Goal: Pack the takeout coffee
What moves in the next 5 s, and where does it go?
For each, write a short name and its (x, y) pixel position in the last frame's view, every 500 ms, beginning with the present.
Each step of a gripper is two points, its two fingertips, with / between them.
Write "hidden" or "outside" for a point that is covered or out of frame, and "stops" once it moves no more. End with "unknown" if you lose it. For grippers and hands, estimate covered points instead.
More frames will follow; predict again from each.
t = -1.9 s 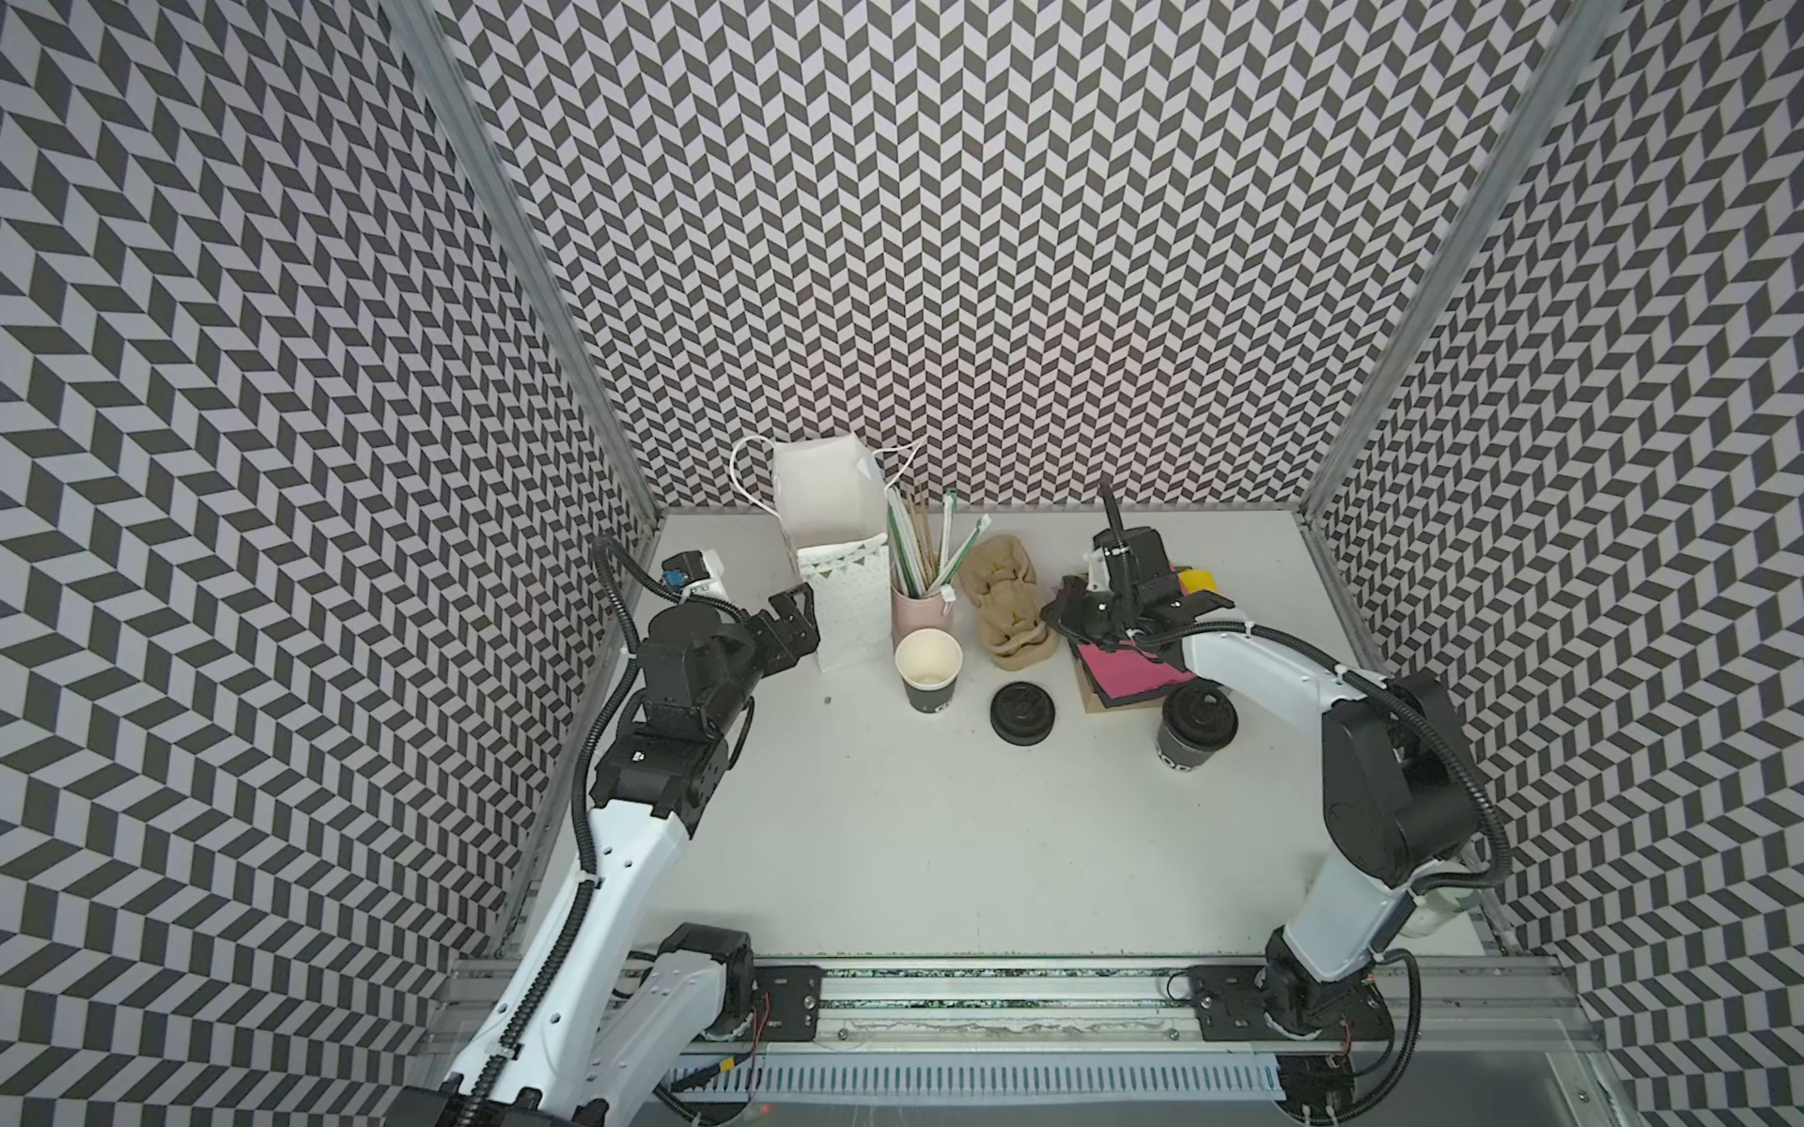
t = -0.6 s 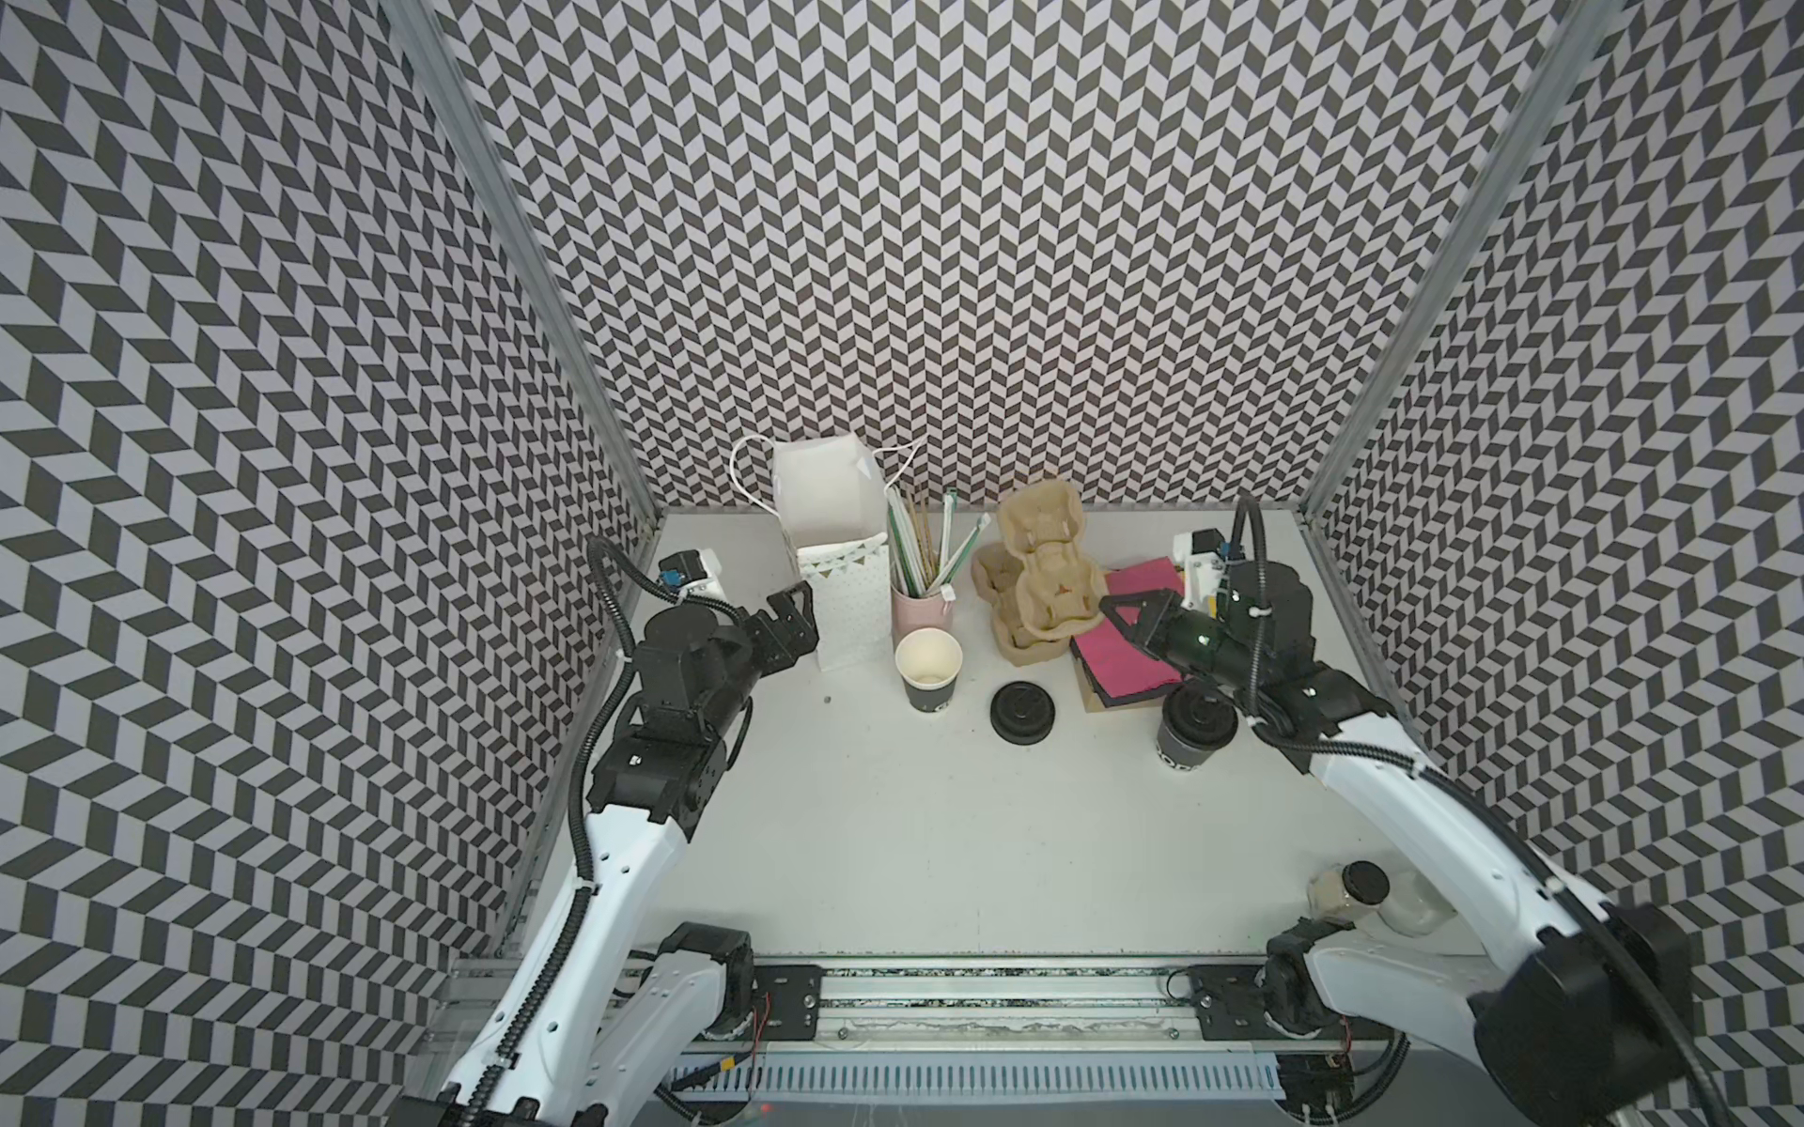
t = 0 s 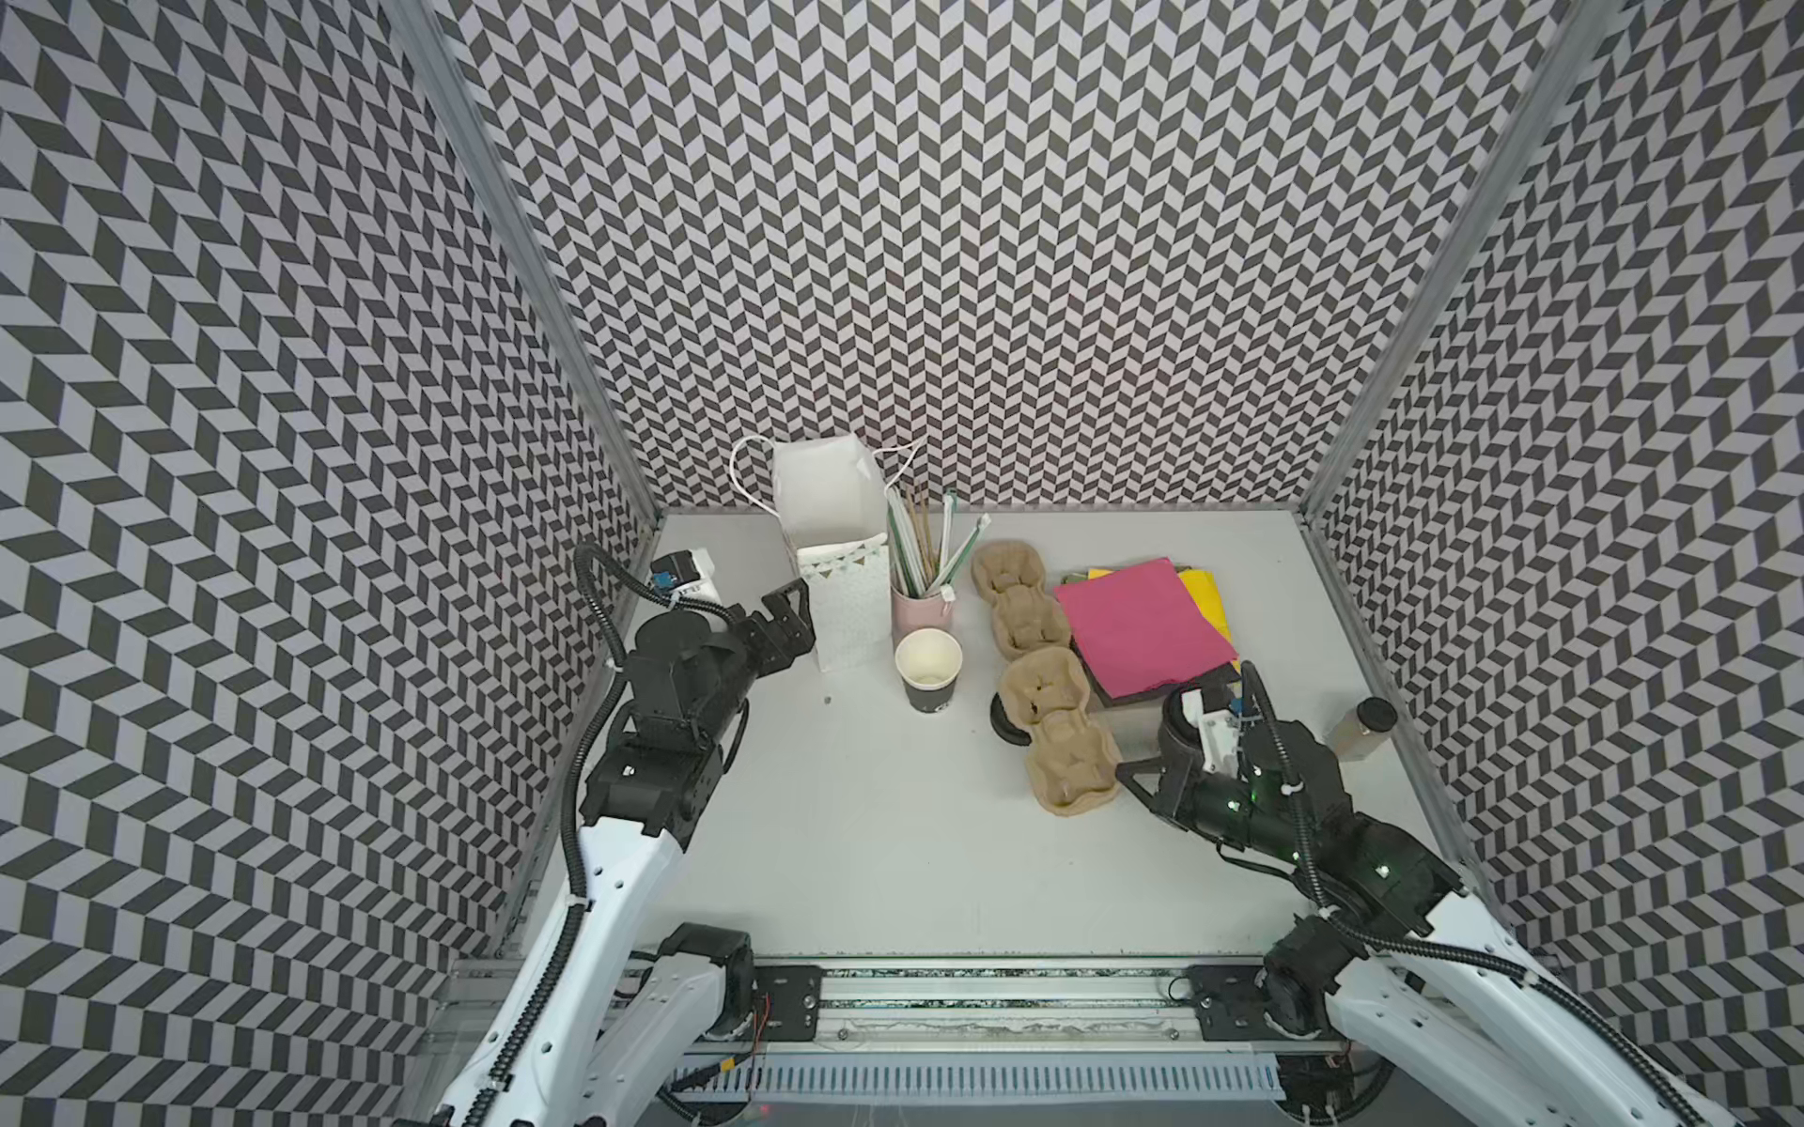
brown pulp cup carrier: (1060, 730) (1068, 766) (1080, 771) (1080, 782) (1048, 790) (1068, 763) (1093, 774) (1108, 791) stops
left gripper: (803, 580)/(812, 625) (803, 580)/(812, 625) (803, 580)/(812, 625) (803, 580)/(812, 625) (803, 580)/(812, 625) (803, 580)/(812, 625) (803, 580)/(812, 625) (803, 580)/(812, 625) (797, 524)/(815, 571) (794, 492)/(815, 533) (797, 511)/(810, 538)
right gripper: (1116, 766)/(1119, 778) (1122, 809)/(1125, 820) (1133, 812)/(1136, 823) (1132, 822)/(1134, 833) (1101, 830)/(1104, 839) (1115, 809)/(1118, 820) (1131, 811)/(1135, 824) (1125, 772)/(1141, 809) (1107, 736)/(1125, 786) stops

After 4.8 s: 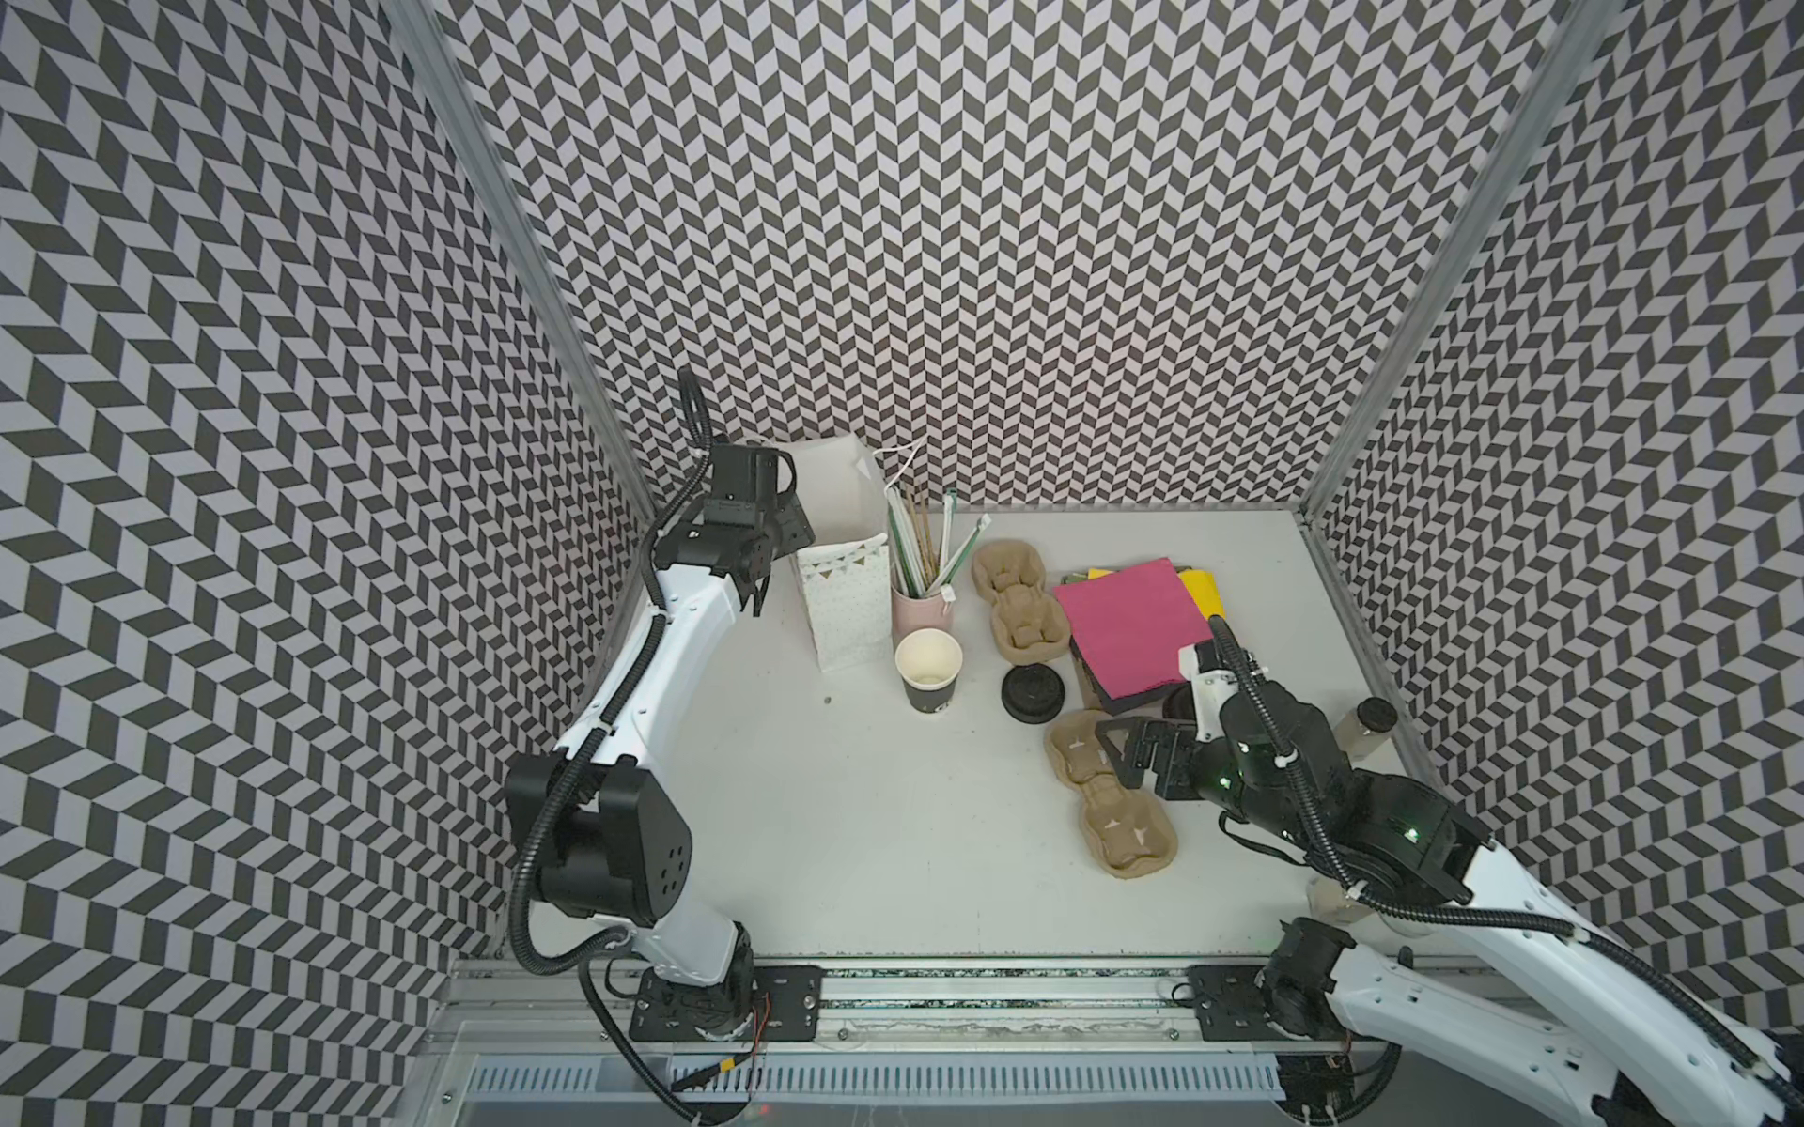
white paper bag: (837, 552) (831, 552) (811, 548) (781, 548) (856, 664) (888, 718) (914, 769) (952, 777) (964, 756) stops
left gripper: (798, 507)/(812, 538) (795, 516)/(806, 538) (780, 522)/(792, 542) (742, 574)/(755, 596) (785, 682)/(791, 703) (810, 686)/(807, 710) (848, 725)/(846, 744) (887, 732)/(886, 749) (909, 723)/(911, 740) stops
right gripper: (1096, 724)/(1119, 778) (1099, 730)/(1127, 786) (1090, 738)/(1120, 794) (1063, 747)/(1097, 800) (1051, 732)/(1085, 786) (1051, 721)/(1085, 778) (1050, 721)/(1082, 777) (1041, 718)/(1066, 773) (1030, 706)/(1043, 758) (1036, 681)/(1050, 728) (1057, 697)/(1079, 743)

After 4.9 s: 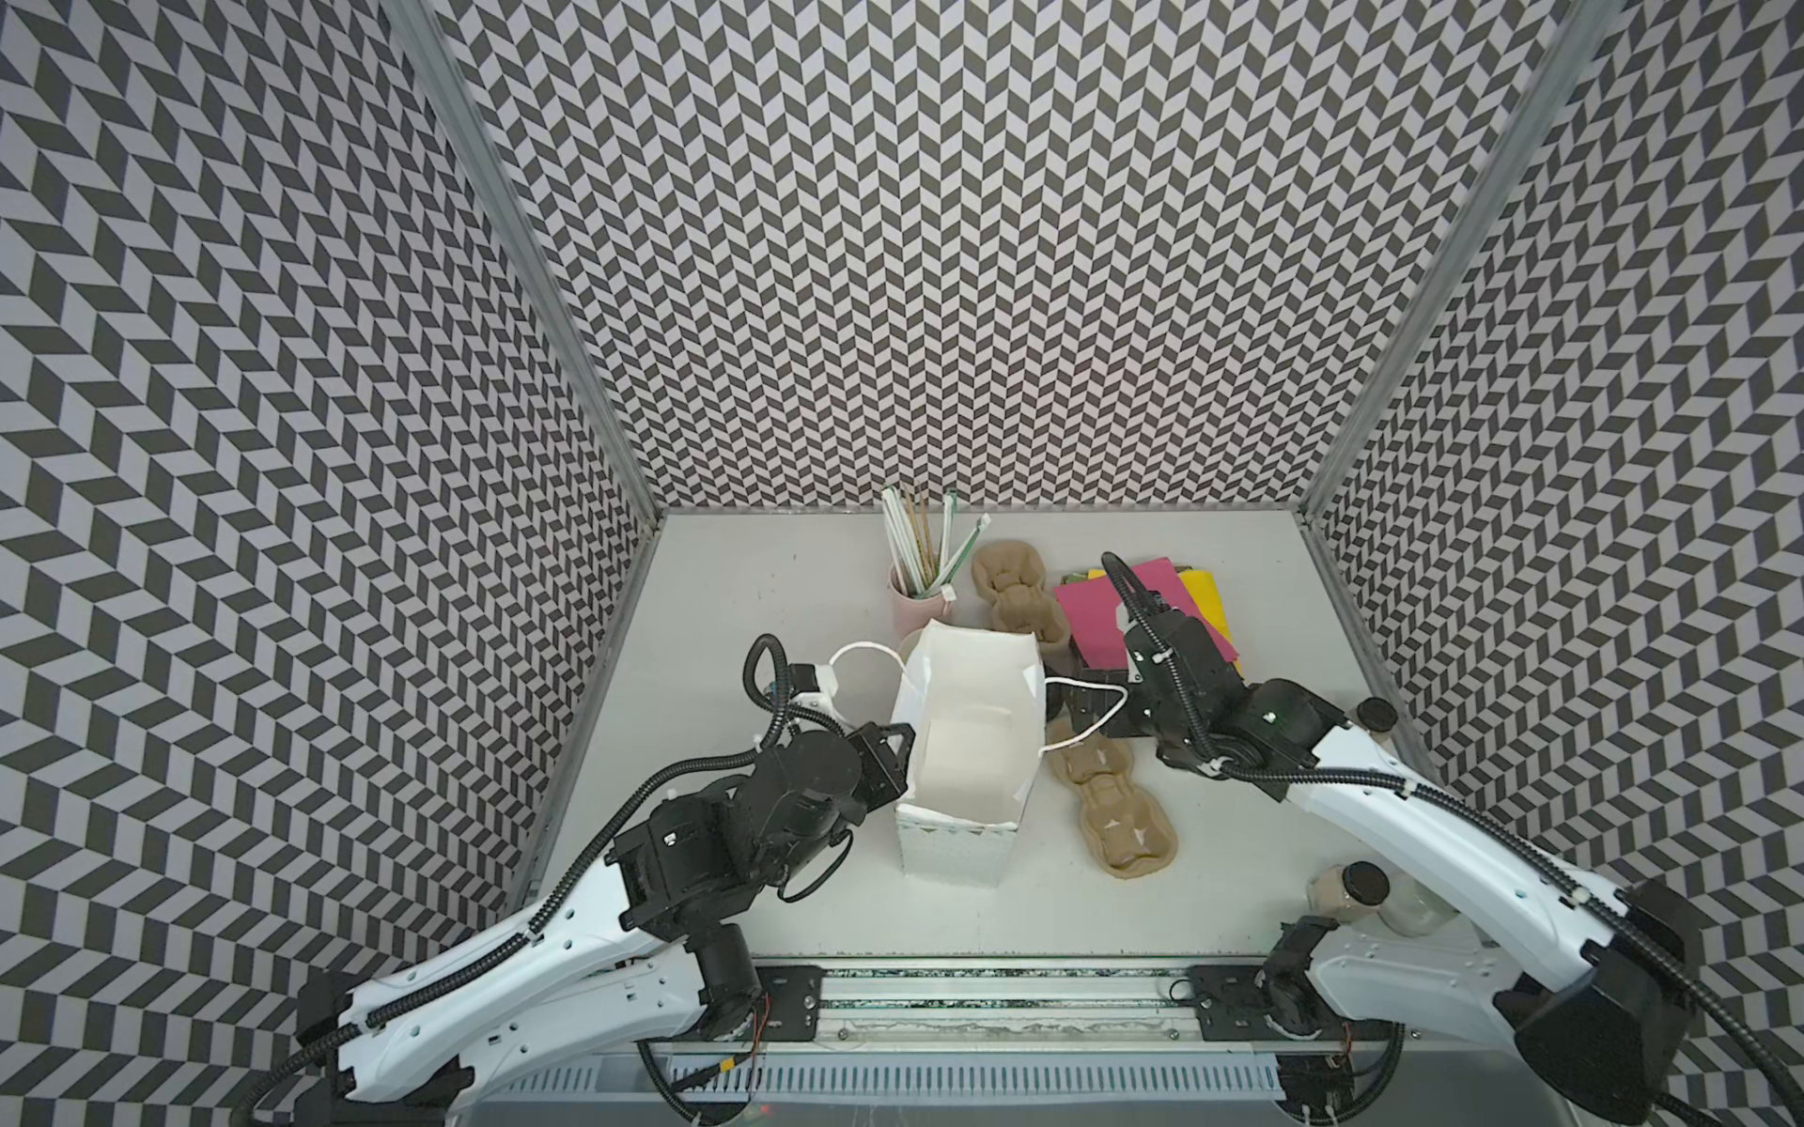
brown pulp cup carrier: (1111, 792) (1111, 792) (1111, 792) (1111, 792) (1111, 792) (1111, 792) (1111, 790) (1111, 788) (1113, 784) (1120, 775) (1132, 746)
white paper bag: (970, 749) (951, 742) (945, 743) (937, 733) (936, 735) (938, 735) (939, 737) (939, 738) (939, 738) (947, 749) (960, 752)
left gripper: (910, 727)/(910, 744) (894, 727)/(894, 741) (889, 727)/(889, 741) (880, 722)/(880, 738) (879, 721)/(879, 738) (882, 727)/(882, 741) (882, 727)/(882, 741) (882, 727)/(882, 741) (882, 727)/(882, 741) (891, 719)/(893, 735) (906, 692)/(912, 707)
right gripper: (1049, 685)/(1071, 730) (1081, 732)/(1099, 779) (1075, 766)/(1091, 814) (1063, 785)/(1080, 833) (1057, 776)/(1074, 823) (1052, 770)/(1071, 820) (1054, 768)/(1073, 817) (1058, 766)/(1075, 813) (1062, 766)/(1079, 809) (1071, 760)/(1088, 802) (1089, 732)/(1101, 777)

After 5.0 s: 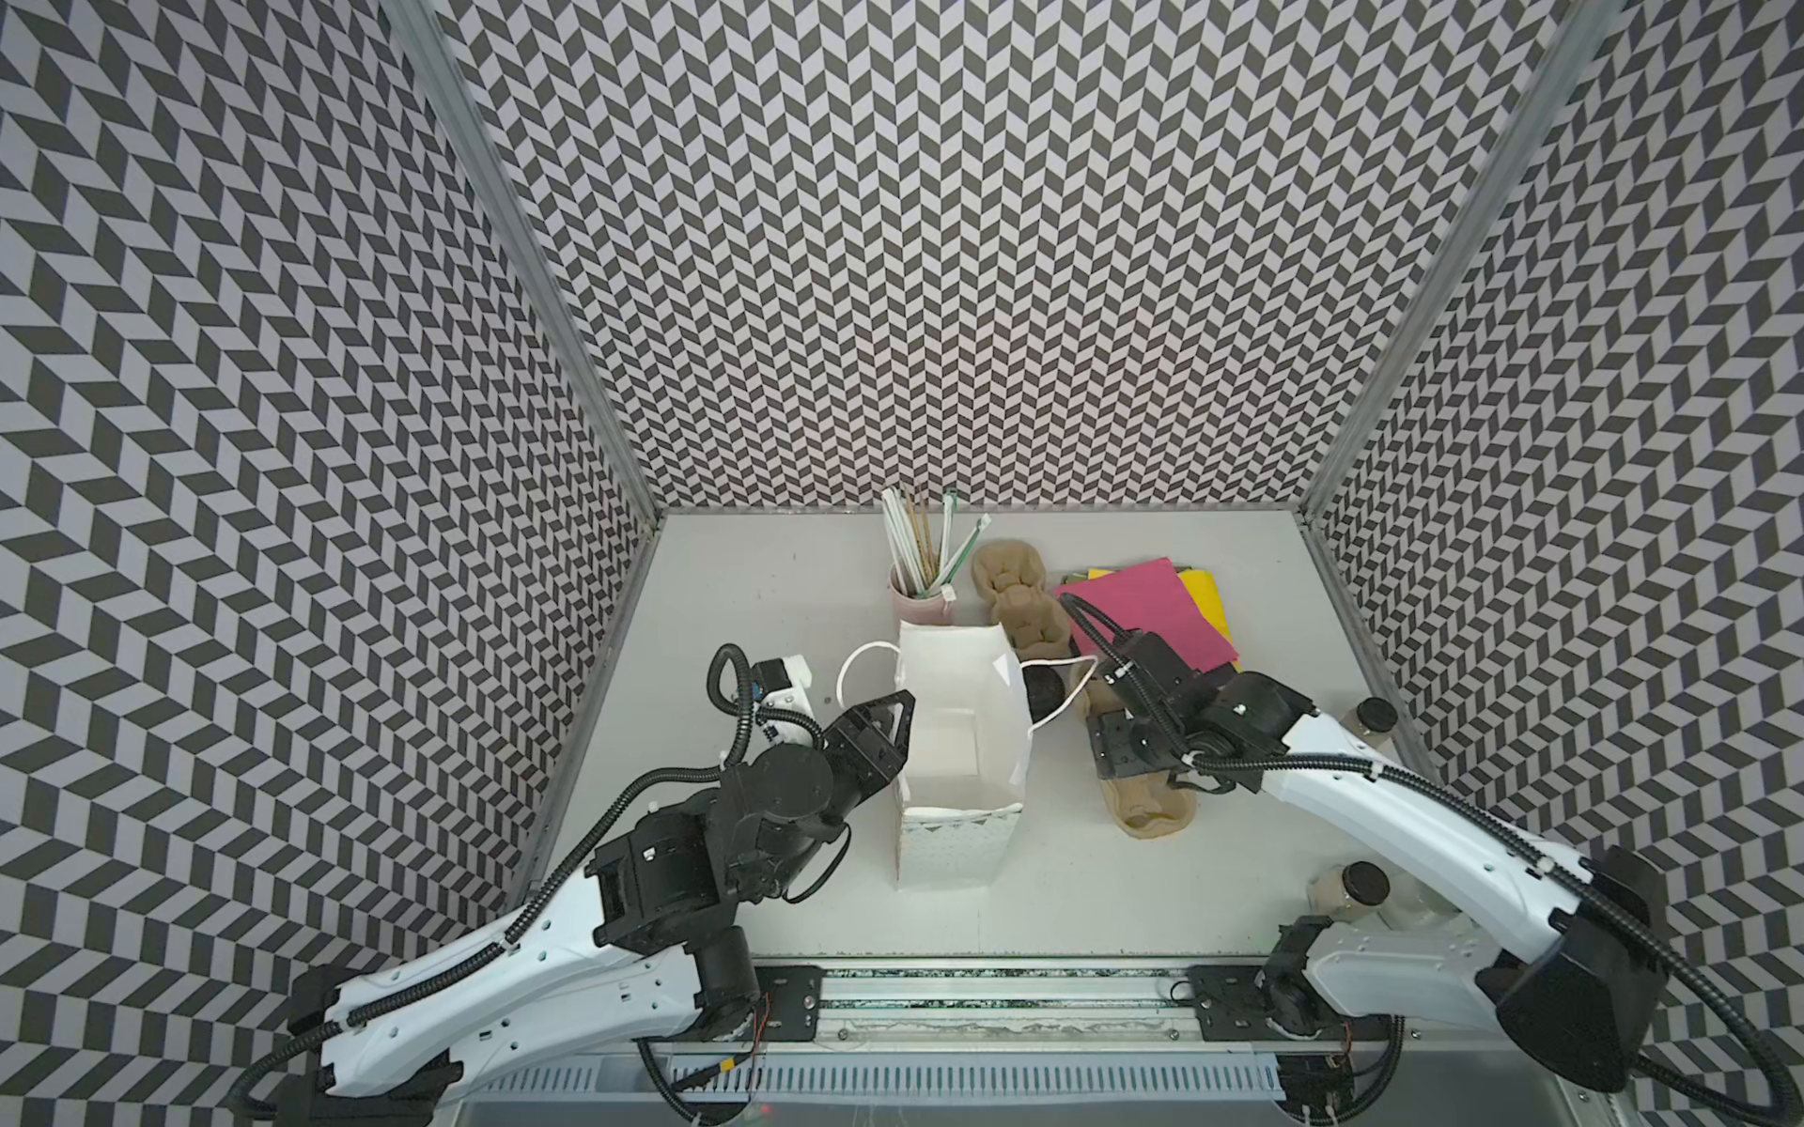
brown pulp cup carrier: (1133, 744) (1156, 699) (1170, 656) (1122, 648) (1075, 639) (1016, 668) (963, 687) (964, 670) (965, 676) (970, 676) (995, 663)
left gripper: (908, 690)/(913, 704) (888, 645)/(896, 659) (894, 631)/(899, 645) (879, 648)/(886, 661) (865, 664)/(874, 676) (865, 675)/(871, 686) (856, 696)/(862, 708) (863, 715)/(869, 726) (878, 723)/(885, 733) (898, 733)/(907, 742) (911, 737)/(922, 746)
right gripper: (1091, 730)/(1102, 775) (1116, 696)/(1127, 738) (1125, 654)/(1139, 693) (1079, 649)/(1095, 682) (1032, 643)/(1052, 670) (971, 676)/(991, 702) (918, 694)/(938, 719) (917, 669)/(934, 696) (916, 673)/(933, 701) (921, 674)/(938, 702) (947, 658)/(964, 686)

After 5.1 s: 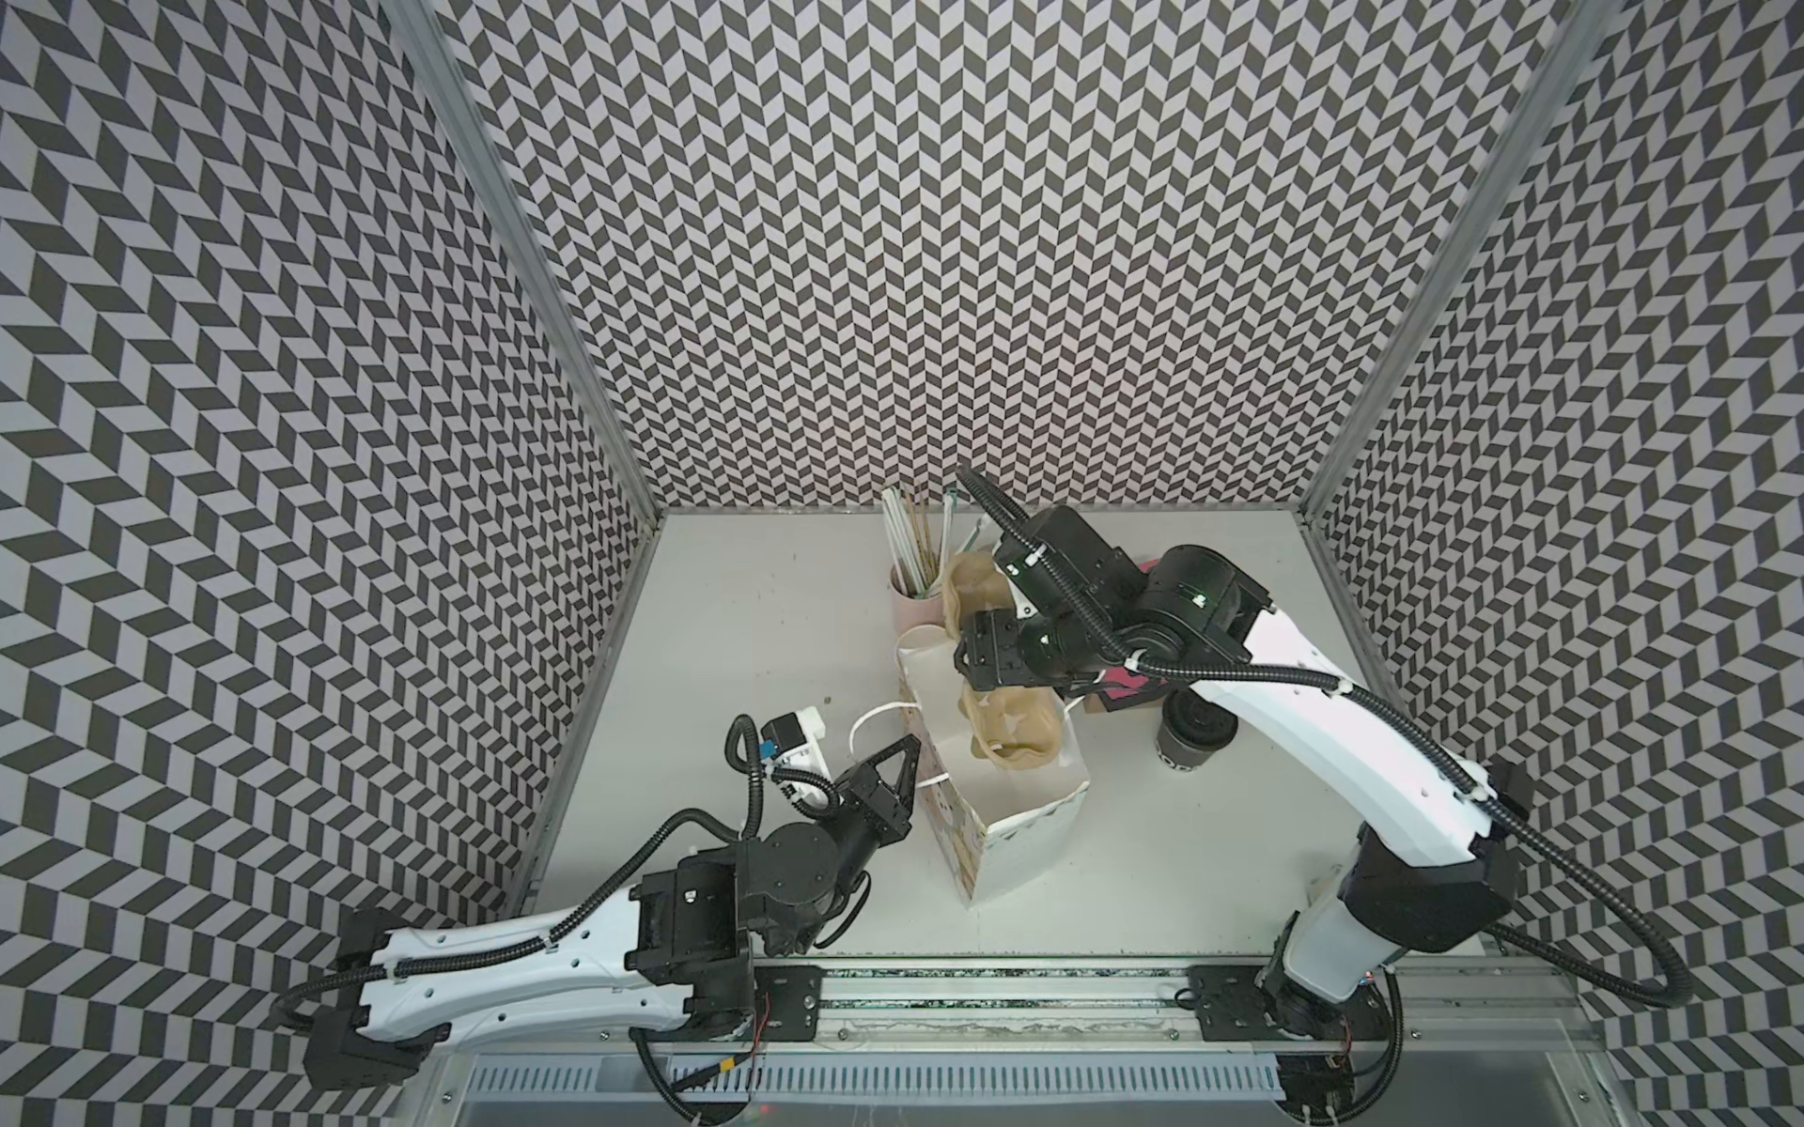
brown pulp cup carrier: (1001, 662) (1004, 696) (1004, 727) (1015, 744) (1023, 755) (1030, 762) (1036, 770) (1042, 774) (1052, 786) (1045, 801) (1034, 805)
white paper bag: (995, 764) (995, 764) (998, 766) (1009, 778) (1015, 783) (1017, 786) (1022, 788) (1028, 791) (1040, 798) stops
right gripper: (953, 656)/(970, 685) (950, 693)/(967, 724) (956, 727)/(973, 761) (967, 741)/(987, 775) (975, 752)/(995, 789) (980, 762)/(1000, 801) (985, 773)/(1003, 812) (991, 779)/(1008, 819) (999, 789)/(1016, 829) (1001, 804)/(1018, 843) (998, 806)/(1015, 843)

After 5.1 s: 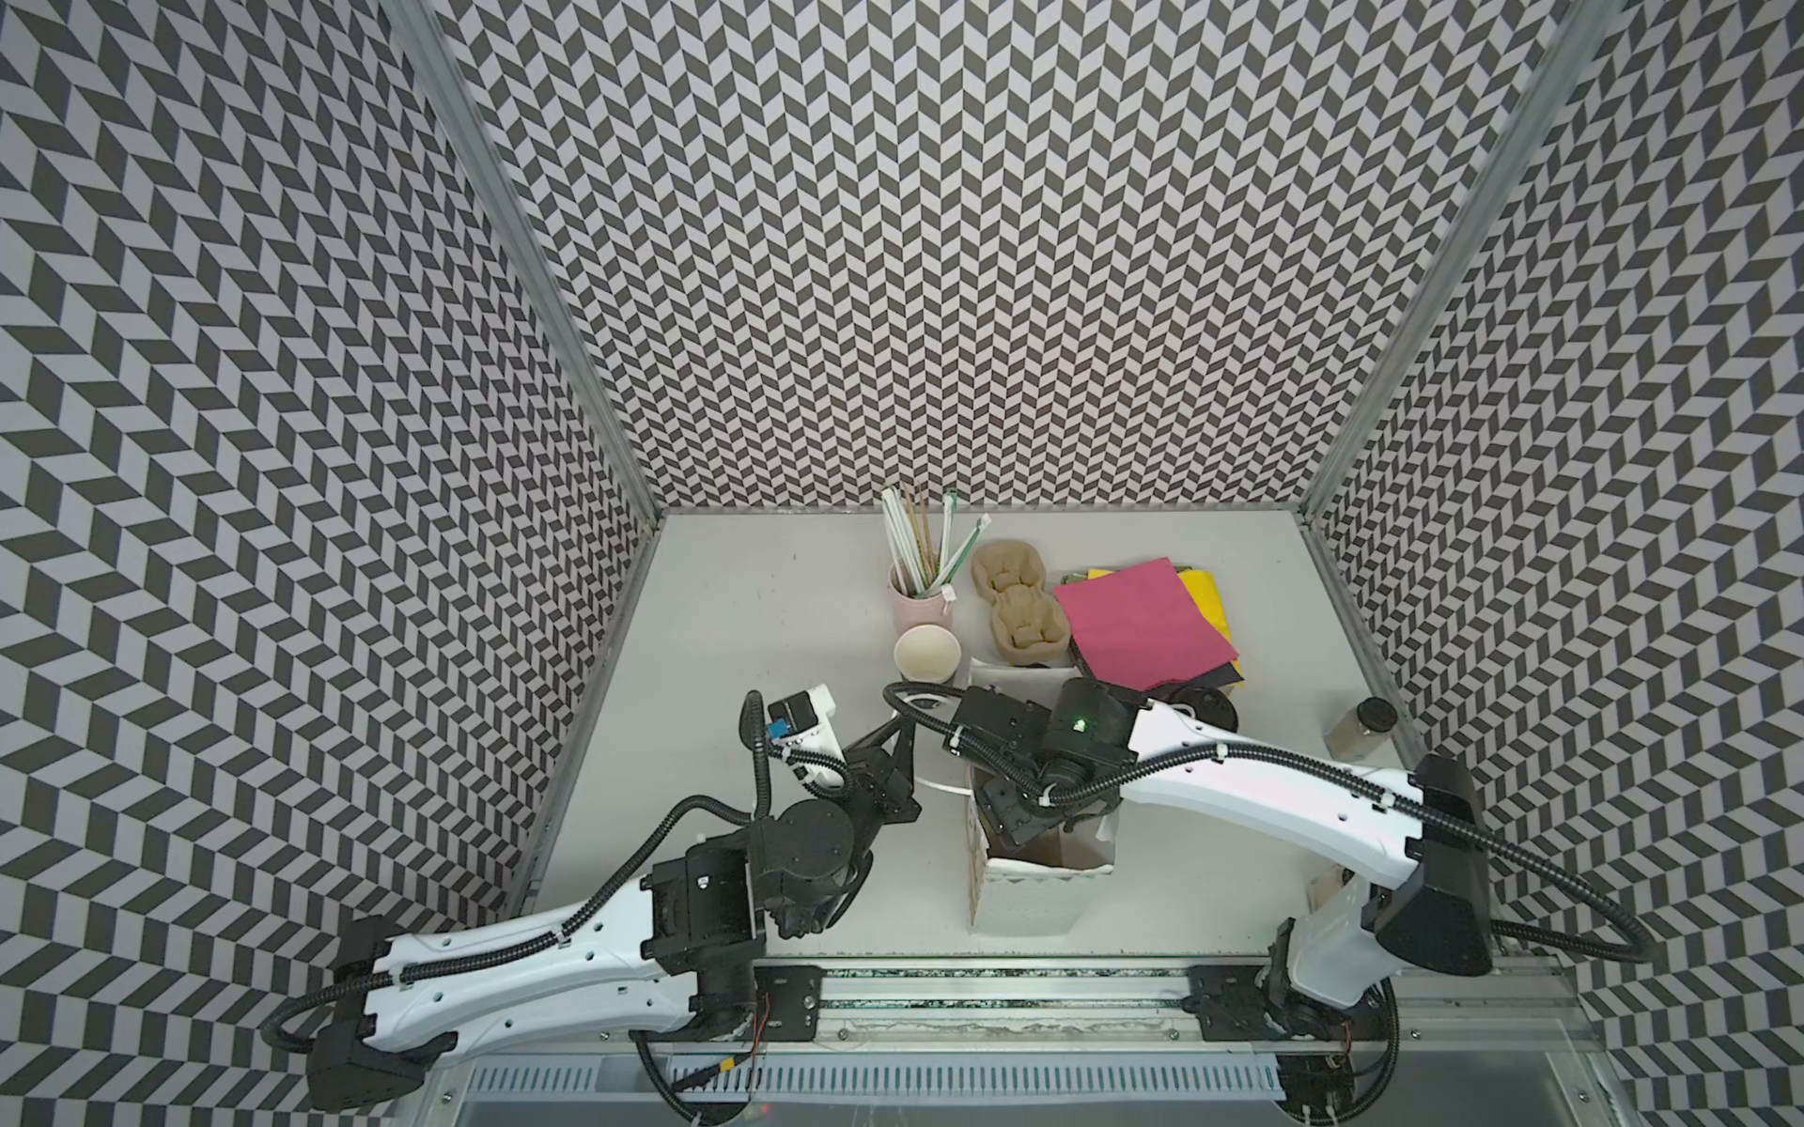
brown pulp cup carrier: (1032, 806) (1026, 806) (1026, 803) (1012, 792) (1013, 777) (998, 766) stops
white paper bag: (1040, 803) (1040, 800) (1043, 800) (1034, 792) (1034, 770) (1001, 741) (1009, 743) stops
left gripper: (908, 713)/(916, 721) (908, 713)/(916, 721) (908, 713)/(916, 721) (913, 716)/(922, 724) (917, 716)/(925, 724) (919, 716)/(927, 724) (924, 717)/(933, 726) (932, 720)/(941, 730) (940, 724)/(949, 733) (927, 733)/(937, 745) (894, 752)/(905, 764)
right gripper: (998, 806)/(1015, 842) (993, 803)/(1010, 840) (992, 797)/(1009, 837) (961, 755)/(981, 803) (967, 702)/(989, 746) (944, 662)/(964, 702) (957, 674)/(980, 714) (968, 678)/(994, 721) (979, 658)/(1008, 705) (1053, 613)/(1076, 665) (1170, 594)/(1164, 642)

